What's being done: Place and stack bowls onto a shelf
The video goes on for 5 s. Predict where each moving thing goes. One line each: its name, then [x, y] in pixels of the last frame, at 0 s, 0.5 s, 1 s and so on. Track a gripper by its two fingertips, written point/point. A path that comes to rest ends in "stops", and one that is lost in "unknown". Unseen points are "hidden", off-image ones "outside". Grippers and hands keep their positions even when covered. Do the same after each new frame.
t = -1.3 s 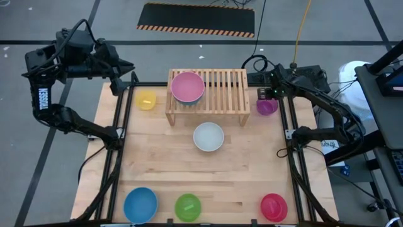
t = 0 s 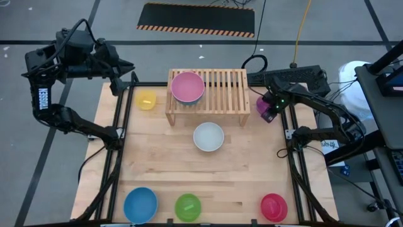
purple translucent bowl: [267, 105] [267, 105] [267, 105] [267, 105] [270, 103] hidden [255, 79] [236, 83] [229, 88] stops
robot's right gripper: [268, 113]/[269, 112] [265, 113]/[267, 112] [264, 113]/[265, 111] [263, 113]/[263, 113] [273, 110]/[273, 110] [271, 98]/[271, 98] [252, 91]/[252, 91] [232, 96]/[232, 96] [228, 101]/[228, 101] [228, 101]/[228, 100] [231, 97]/[230, 92]

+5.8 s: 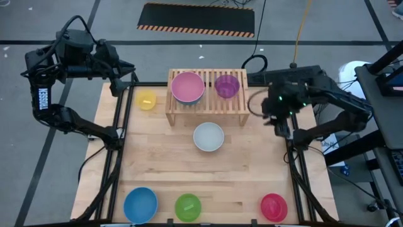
red translucent bowl: [274, 207] [274, 207] [274, 207] [274, 207] [274, 207] [274, 207] [274, 207] [273, 207] [260, 196] [249, 179] [244, 153]
robot's right gripper: [264, 124]/[263, 119] [280, 160]/[279, 156] [266, 184]/[265, 179] [274, 190]/[273, 186] [273, 194]/[272, 190] [272, 195]/[270, 191] [270, 196]/[269, 192] [266, 200]/[266, 196] [261, 195]/[261, 195] [247, 172]/[247, 172] [245, 140]/[245, 140]

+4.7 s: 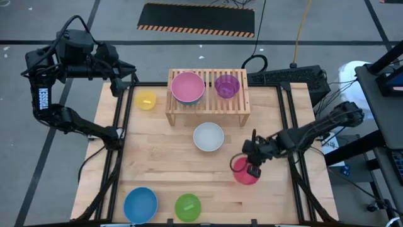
red translucent bowl: [246, 171] [242, 141] [234, 109] [233, 83] [234, 78] [234, 82] [234, 84] [233, 85] [231, 87] stops
robot's right gripper: [246, 162]/[246, 162] [243, 130]/[243, 130] [236, 98]/[236, 98] [237, 73]/[237, 73] [237, 67]/[237, 67] [235, 72]/[235, 72] [237, 76]/[237, 76] [234, 80]/[234, 80] [229, 80]/[230, 79] [228, 78]/[228, 74] [230, 68]/[230, 63]

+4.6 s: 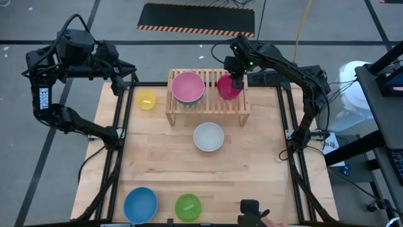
robot's left gripper: [136, 67]/[137, 70] [136, 68]/[137, 70] [156, 100]/[156, 103] [166, 128]/[165, 130] [172, 131]/[172, 133] [183, 138]/[181, 142] [197, 145]/[196, 149] [203, 148]/[201, 152] [208, 150]/[206, 154] [209, 150]/[207, 154] [210, 147]/[209, 151]
robot's right gripper: [228, 77]/[229, 73] [232, 64]/[233, 59] [260, 58]/[262, 52] [270, 58]/[273, 52] [268, 65]/[269, 59] stops

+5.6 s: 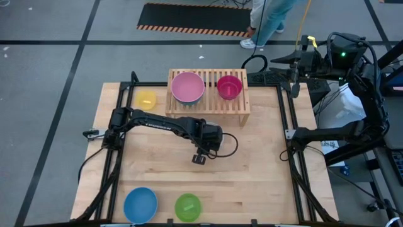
white bowl: [208, 137] [208, 137] [208, 137] [202, 143] [197, 149] [183, 147] [167, 121] [158, 92] [163, 71] [176, 72] [186, 80]
robot's left gripper: [211, 148]/[209, 152] [210, 150]/[209, 154] [209, 151]/[208, 154] [209, 153]/[209, 153] [199, 164]/[199, 164] [182, 168]/[183, 168] [160, 138]/[160, 138] [163, 110]/[163, 110] [165, 89]/[165, 89] [180, 85]/[180, 85] [185, 95]/[185, 95]

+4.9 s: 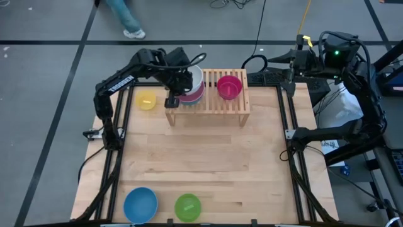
robot's left gripper: [185, 94]/[185, 95] [184, 99]/[184, 99] [187, 100]/[187, 102] [190, 96]/[190, 99] [189, 89]/[189, 92] [167, 83]/[167, 87] [140, 85]/[141, 90] [127, 91]/[126, 96] [124, 97]/[123, 102] stops
robot's right gripper: [266, 67]/[267, 61] [266, 67]/[267, 61] [266, 67]/[267, 61] [266, 68]/[267, 61] [266, 68]/[267, 61] [261, 79]/[262, 74] [236, 107]/[235, 103] [213, 151]/[212, 148] [199, 174]/[199, 171] [200, 187]/[199, 182] [190, 192]/[189, 186]

